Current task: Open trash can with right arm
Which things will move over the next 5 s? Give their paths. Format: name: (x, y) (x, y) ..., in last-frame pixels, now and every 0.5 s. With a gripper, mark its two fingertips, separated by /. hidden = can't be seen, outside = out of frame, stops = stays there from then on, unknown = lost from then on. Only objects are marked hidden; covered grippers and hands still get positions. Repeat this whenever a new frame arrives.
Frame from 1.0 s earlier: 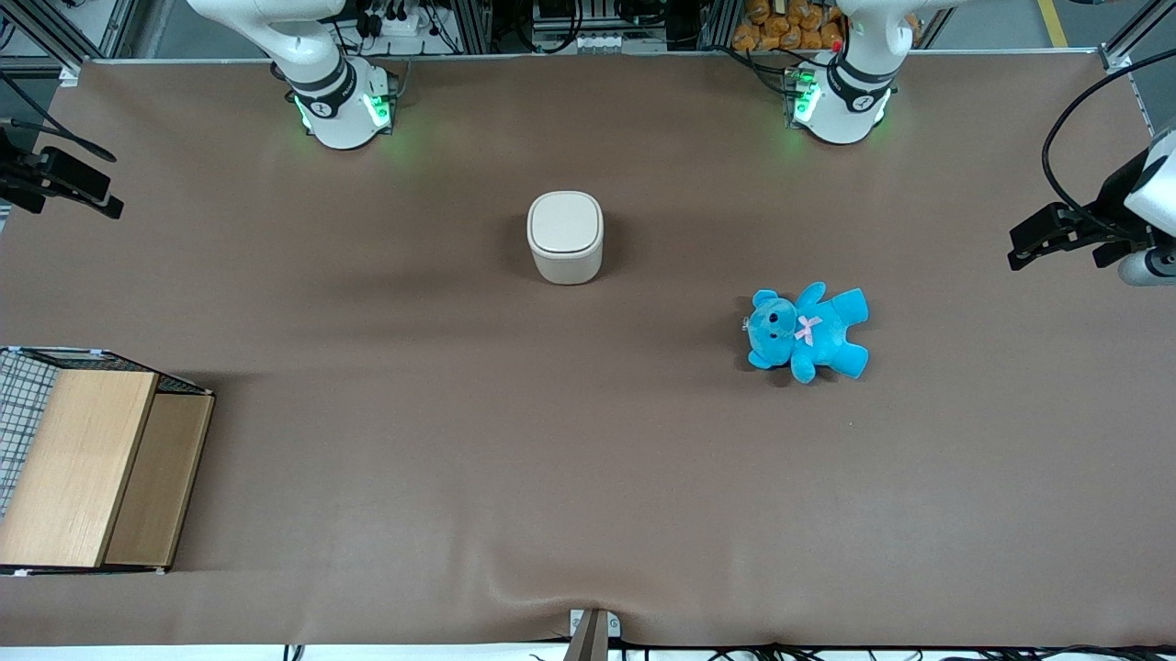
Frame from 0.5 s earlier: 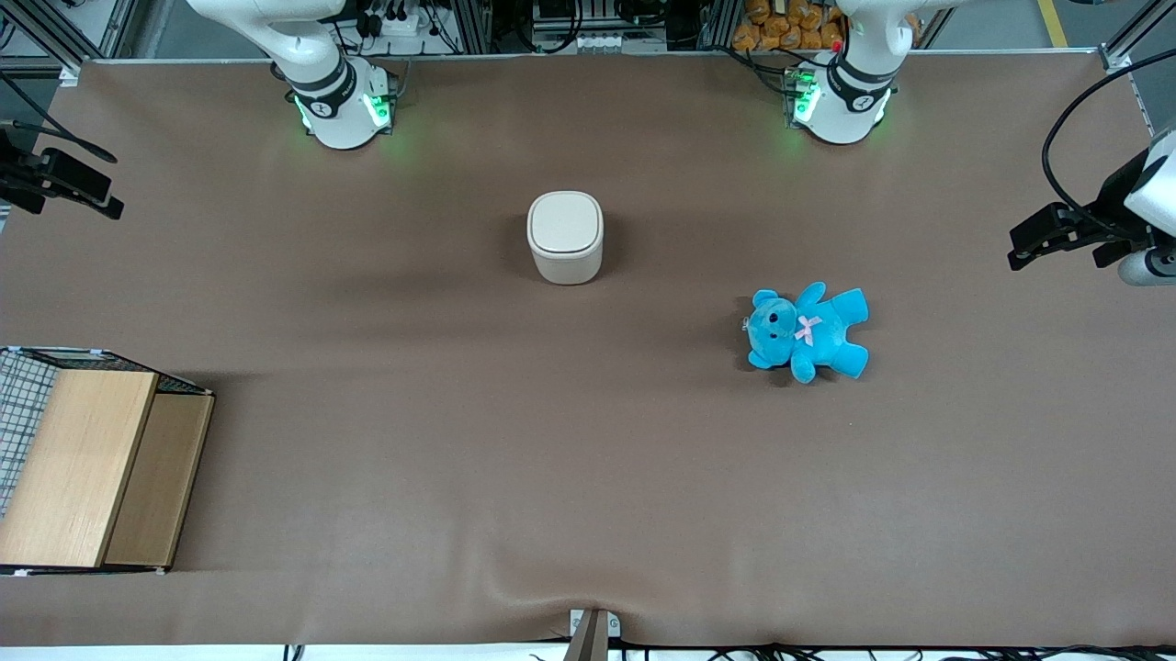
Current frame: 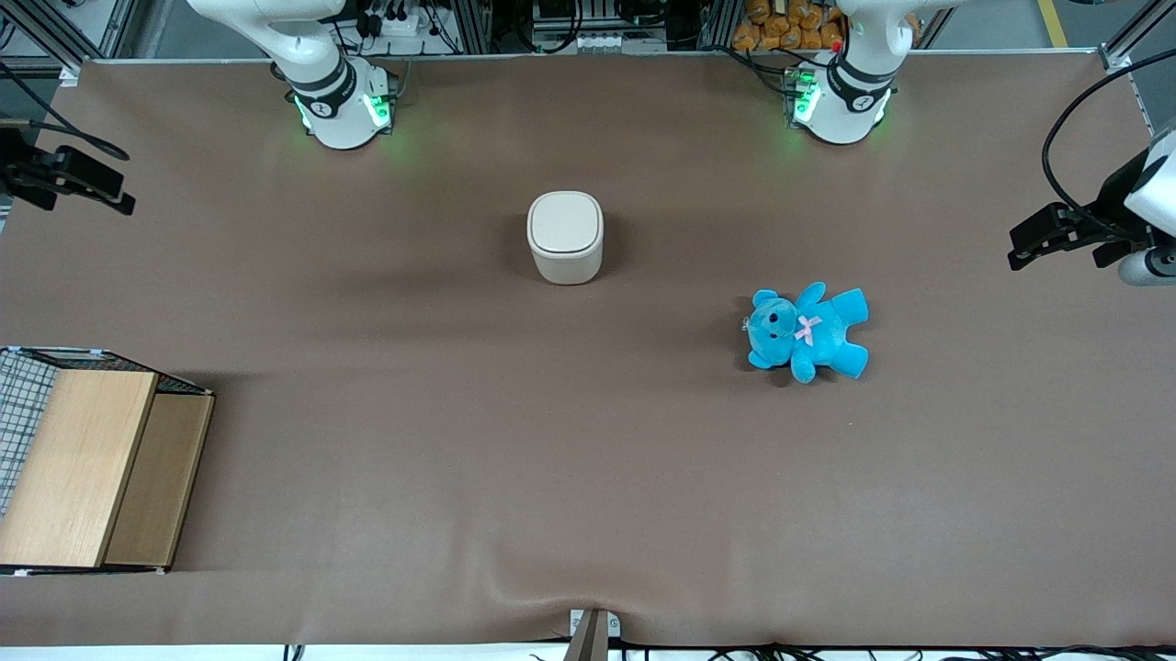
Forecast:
gripper: (58, 204)/(130, 208) (146, 193)/(218, 198) (273, 204)/(310, 207) (381, 218)/(382, 218) (460, 226)/(461, 227) (510, 221)/(510, 221) (534, 214)/(535, 215) stops

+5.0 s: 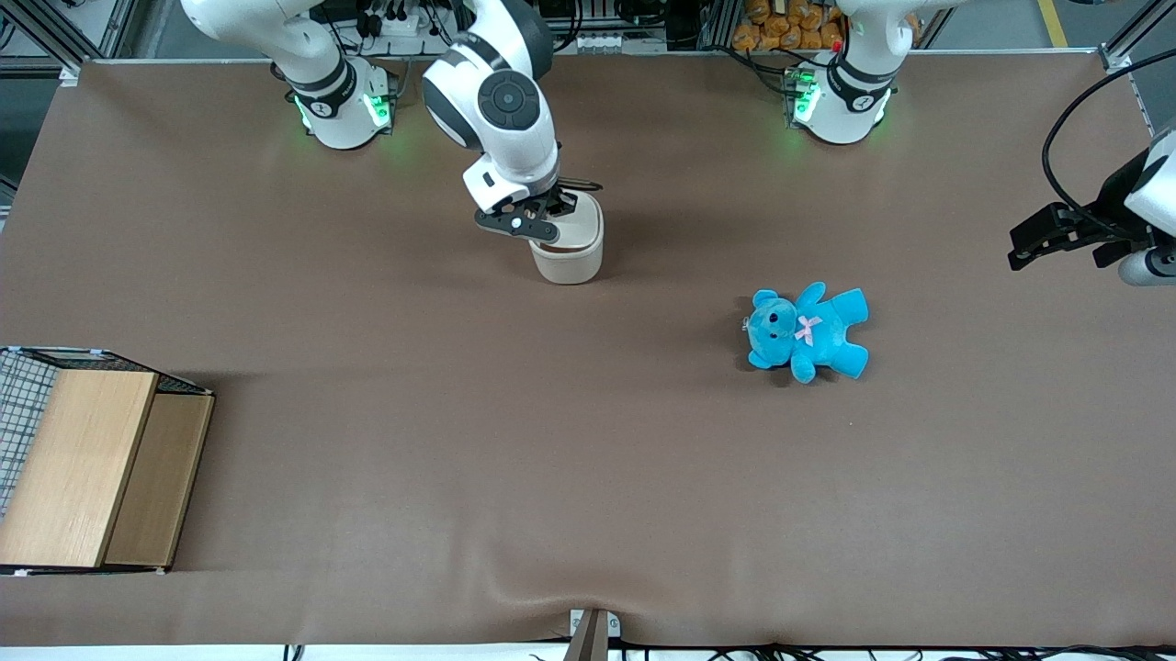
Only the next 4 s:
gripper: (543, 216)/(544, 216) (560, 196)/(571, 199) (503, 202)/(551, 221) (398, 218)/(456, 243) (245, 247)/(311, 258) (110, 238)/(179, 238) (62, 173)/(135, 171) (50, 161)/(123, 163) (45, 164)/(119, 165)

